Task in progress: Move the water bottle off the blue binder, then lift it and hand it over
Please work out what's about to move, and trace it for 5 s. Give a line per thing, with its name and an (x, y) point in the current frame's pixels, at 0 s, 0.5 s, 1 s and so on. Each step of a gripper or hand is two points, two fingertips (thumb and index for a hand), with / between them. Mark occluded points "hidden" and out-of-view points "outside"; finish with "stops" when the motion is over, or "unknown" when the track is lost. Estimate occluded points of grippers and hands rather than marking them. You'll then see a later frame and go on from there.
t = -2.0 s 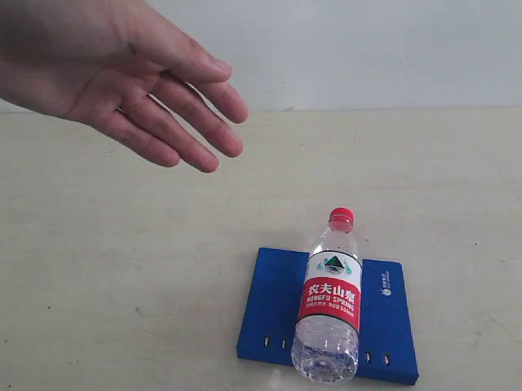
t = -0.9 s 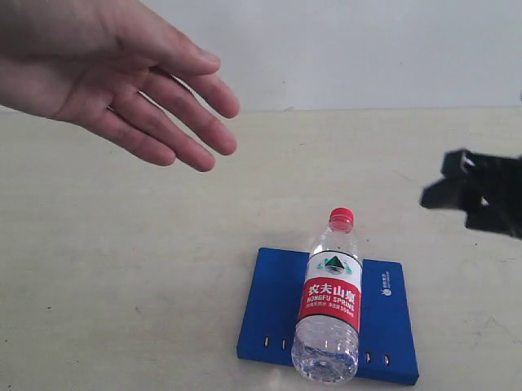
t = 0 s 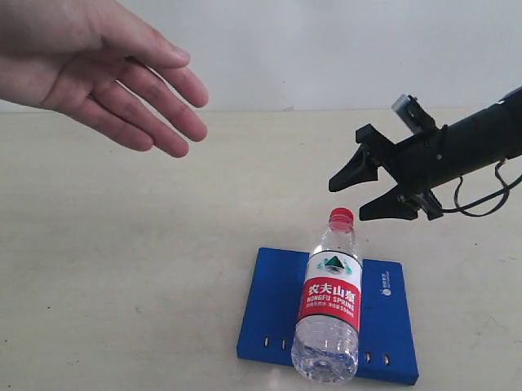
clear water bottle with red cap and label: (330, 300) (330, 300) (361, 261) (442, 179) (459, 163) (464, 167) (471, 171) (475, 173) stops
right black gripper: (329, 186)/(360, 214) (322, 210)/(354, 234) (332, 173)/(349, 176) (405, 101)/(422, 111) (419, 88)/(438, 99) (378, 107)/(399, 101) (326, 131)/(349, 102) (290, 211)/(330, 231) (302, 261)/(340, 271) (308, 290)/(346, 293) (318, 294)/(332, 280)
human hand: (188, 59)/(203, 102) (182, 50)/(197, 97) (193, 64)/(206, 108) (195, 62)/(209, 104) (198, 59)/(213, 98) (194, 57)/(207, 95) (188, 56)/(198, 93) (170, 51)/(179, 87) (163, 52)/(171, 87) (159, 52)/(166, 86) (166, 55)/(172, 87)

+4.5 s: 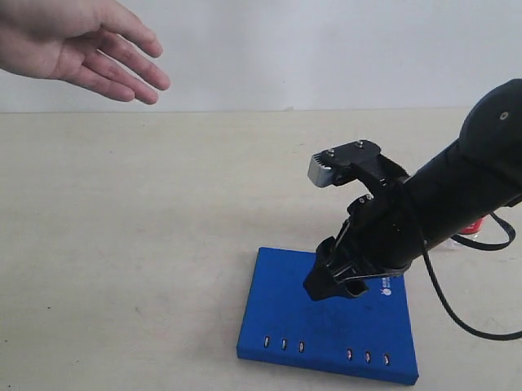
blue ring binder: (328, 314) (328, 314) (328, 314) (328, 314) (311, 314) (276, 295) (280, 303) (280, 303) (244, 330) (235, 336) (243, 318)
left black gripper: outside outside (64, 316)/(55, 332) (176, 295)/(157, 319) (203, 279)/(187, 303) (204, 280)/(189, 304) (204, 303)/(191, 324) (203, 306)/(188, 329) (202, 293)/(186, 316) (201, 286)/(185, 309) (201, 282)/(184, 305)
right black gripper: (308, 290)/(346, 293) (318, 294)/(332, 280) (327, 299)/(319, 266) (399, 298)/(445, 299) (360, 302)/(395, 322) (335, 276)/(358, 293) (325, 280)/(341, 279) (297, 258)/(314, 256) (272, 294)/(300, 297) (265, 304)/(298, 307) (267, 295)/(299, 296)
human hand: (159, 52)/(166, 86) (166, 55)/(172, 87) (174, 58)/(179, 88) (179, 60)/(183, 90) (183, 64)/(186, 93) (183, 65)/(186, 94) (181, 69)/(184, 97) (178, 69)/(182, 98) (176, 71)/(179, 100) (175, 74)/(178, 102) (175, 75)/(179, 103)

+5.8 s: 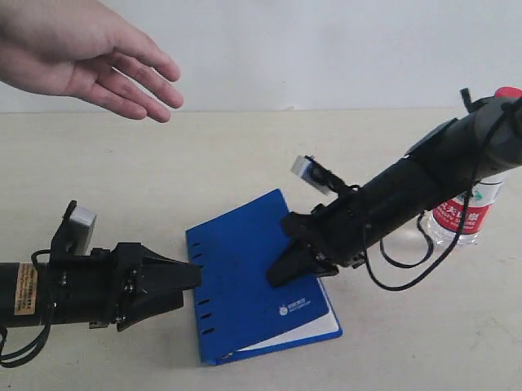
blue ring binder: (258, 280) (260, 267) (264, 240) (287, 253) (290, 248) (269, 263) (260, 270) (263, 270) (277, 254) (287, 260) (247, 279)
left black gripper: (200, 276)/(183, 300) (213, 287)/(193, 309) (239, 237)/(220, 259) (260, 251)/(243, 264) (263, 244)/(248, 253) (236, 271)/(223, 275) (225, 283)/(214, 284) (229, 279)/(217, 283) (256, 244)/(241, 252) (268, 247)/(252, 254) (233, 289)/(216, 295)
right black gripper: (271, 279)/(300, 273) (275, 263)/(300, 260) (281, 244)/(303, 243) (299, 267)/(319, 264) (309, 283)/(328, 277) (328, 261)/(338, 256) (326, 232)/(338, 243) (306, 232)/(324, 248) (299, 242)/(317, 255) (310, 246)/(328, 256) (315, 204)/(327, 210)
human hand: (177, 77)/(180, 103) (172, 76)/(175, 103) (172, 65)/(175, 90) (171, 61)/(174, 86) (172, 59)/(176, 84) (169, 60)/(173, 86) (168, 62)/(172, 87) (169, 63)/(172, 88) (168, 62)/(172, 87) (172, 60)/(175, 85) (171, 56)/(176, 82)

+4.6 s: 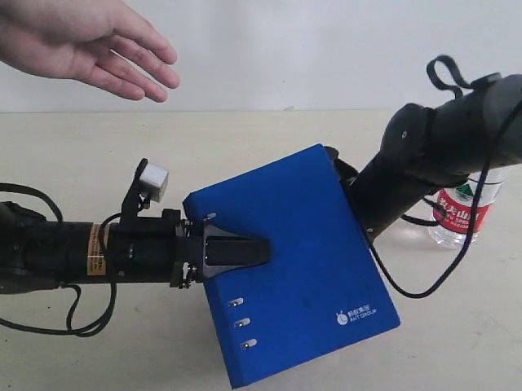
blue ring binder: (288, 263) (237, 283) (174, 248) (110, 212) (129, 146) (182, 91) (204, 81) (214, 71) (205, 61) (182, 52) (141, 52)
left black gripper: (269, 251)/(253, 257) (224, 298)/(207, 305) (164, 263)/(146, 268) (104, 228)/(85, 231) (94, 209)/(63, 200) (108, 205)/(66, 184) outside outside outside outside outside
right black gripper: (313, 248)/(330, 257) (316, 193)/(326, 199) (399, 187)/(407, 196) (482, 180)/(489, 193) (514, 173)/(520, 191) (512, 168)/(518, 189) (510, 166)/(516, 188) (509, 166)/(516, 189) (511, 167)/(518, 191) (515, 163)/(520, 188) (518, 162)/(520, 184)
human hand: (173, 59)/(176, 84) (170, 55)/(175, 81) (141, 84)/(163, 101) (112, 113)/(152, 121) (135, 76)/(170, 73) (174, 24)/(196, 16) (185, 13)/(201, 11) (189, 5)/(201, 6) (184, 1)/(197, 2) outside outside

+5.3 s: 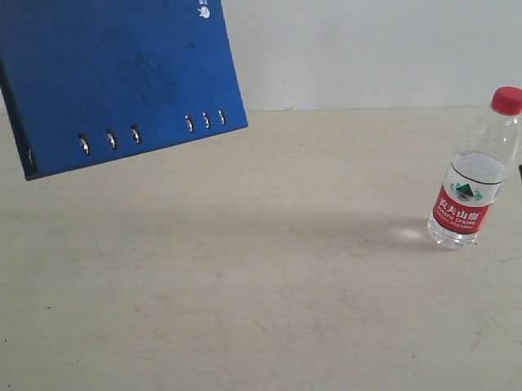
blue ring binder: (112, 55) (177, 55) (194, 64) (202, 81) (197, 113) (193, 120) (212, 113) (213, 116) (219, 99) (216, 113) (219, 118)
human hand: outside outside outside outside (172, 35)/(189, 23) (174, 46)/(193, 29) (192, 38)/(206, 24) (194, 46)/(210, 29) (201, 25)/(215, 14) (199, 43)/(216, 25) (202, 47)/(218, 29)

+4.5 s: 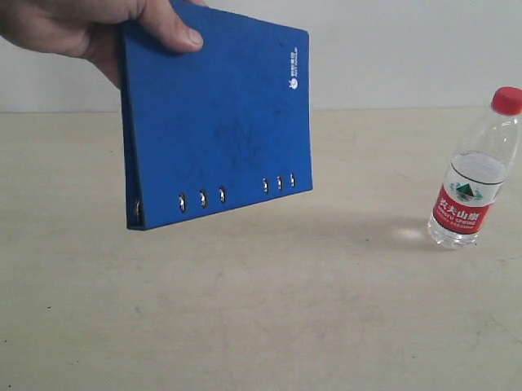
blue ring binder: (216, 112) (219, 118) (222, 123) (229, 126) (235, 129) (227, 126) (223, 128) stops
human hand: (199, 42)/(215, 24) (202, 47)/(218, 28) (205, 52)/(221, 32) (214, 54)/(229, 34) (221, 56)/(236, 36) (212, 54)/(229, 34) (208, 57)/(225, 37) (209, 62)/(226, 41) stops

